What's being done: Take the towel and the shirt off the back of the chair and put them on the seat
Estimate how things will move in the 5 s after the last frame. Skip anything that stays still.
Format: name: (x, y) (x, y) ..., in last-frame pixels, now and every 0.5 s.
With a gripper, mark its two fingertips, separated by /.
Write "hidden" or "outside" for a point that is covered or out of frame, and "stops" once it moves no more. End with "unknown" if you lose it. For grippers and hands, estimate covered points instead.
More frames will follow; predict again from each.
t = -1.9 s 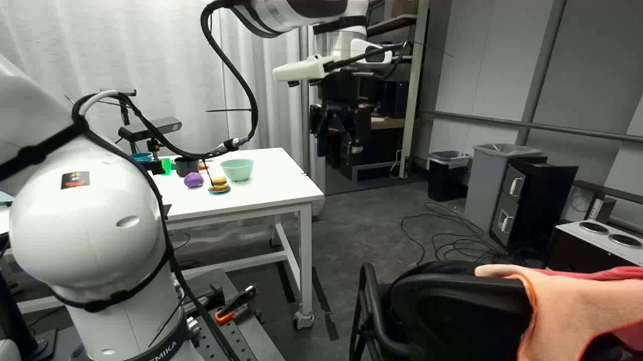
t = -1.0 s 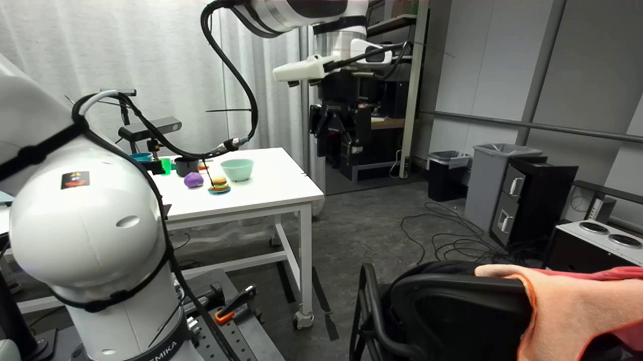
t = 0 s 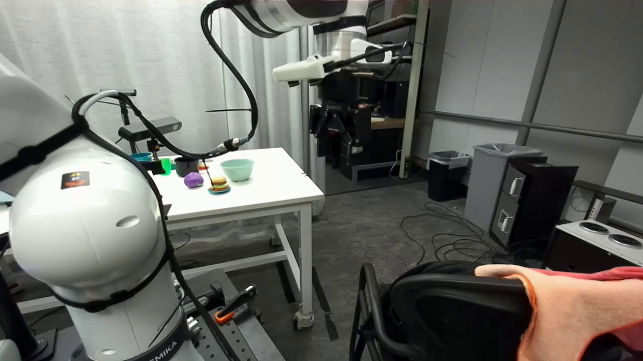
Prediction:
gripper: (353, 165)/(324, 157) (353, 165)/(324, 157) (353, 165)/(324, 157) (374, 139)/(343, 134) (405, 106)/(370, 107) (408, 114)/(373, 115) (449, 167)/(409, 163) (494, 198)/(448, 196) (502, 198)/(456, 197) (510, 204)/(460, 205) (518, 235)/(466, 233)

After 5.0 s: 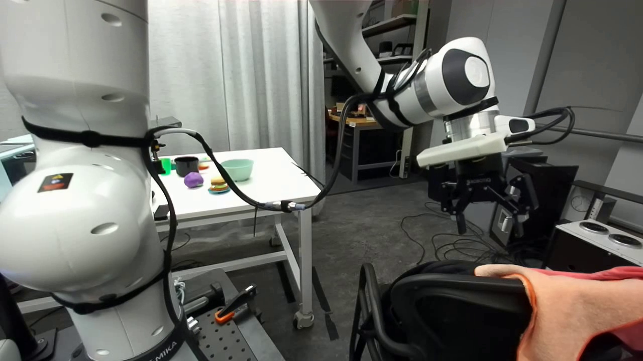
orange towel: (569, 305) (569, 305) (569, 305) (570, 305) (565, 296) (522, 239) (483, 194) (465, 236) hidden hidden hidden
gripper: (518, 235)/(466, 233) (540, 263)/(484, 263) (543, 274)/(500, 276) (531, 278)/(520, 279) (532, 243)/(531, 243) (519, 181)/(519, 182) (499, 145)/(498, 145) (489, 151)/(484, 152) (514, 181)/(488, 183) (549, 195)/(507, 199) (584, 222)/(531, 231)

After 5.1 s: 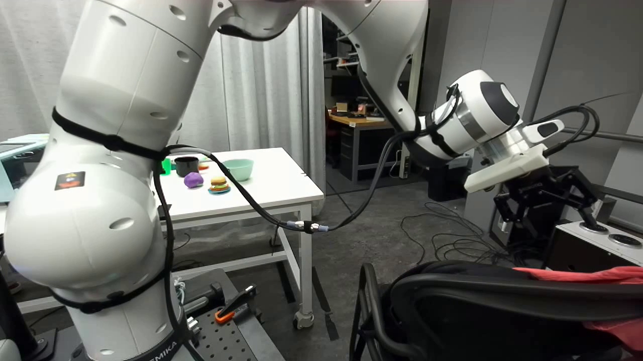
red shirt: (602, 297) (602, 297) (602, 297) (604, 295) (605, 281) (607, 224) (574, 212) (513, 205) (484, 218) (465, 253) hidden
gripper: (590, 225)/(537, 235) (630, 236)/(574, 257) outside/(594, 287) outside/(628, 286) outside (638, 167)/(633, 169) (573, 127)/(570, 128) (528, 123)/(525, 124) (510, 132)/(504, 133) (528, 149)/(504, 151) (544, 171)/(510, 171)

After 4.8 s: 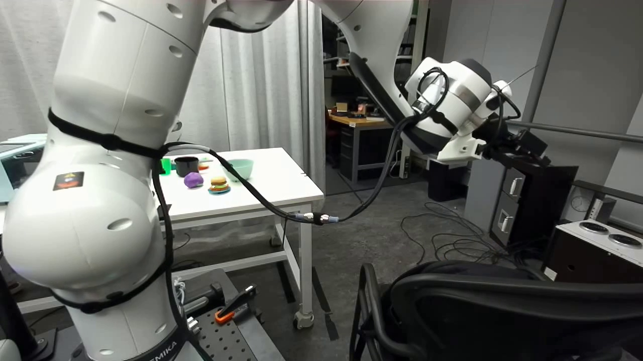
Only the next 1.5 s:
gripper: (544, 164)/(512, 165) (520, 177)/(488, 171) (501, 175)/(470, 165) (509, 171)/(477, 162)

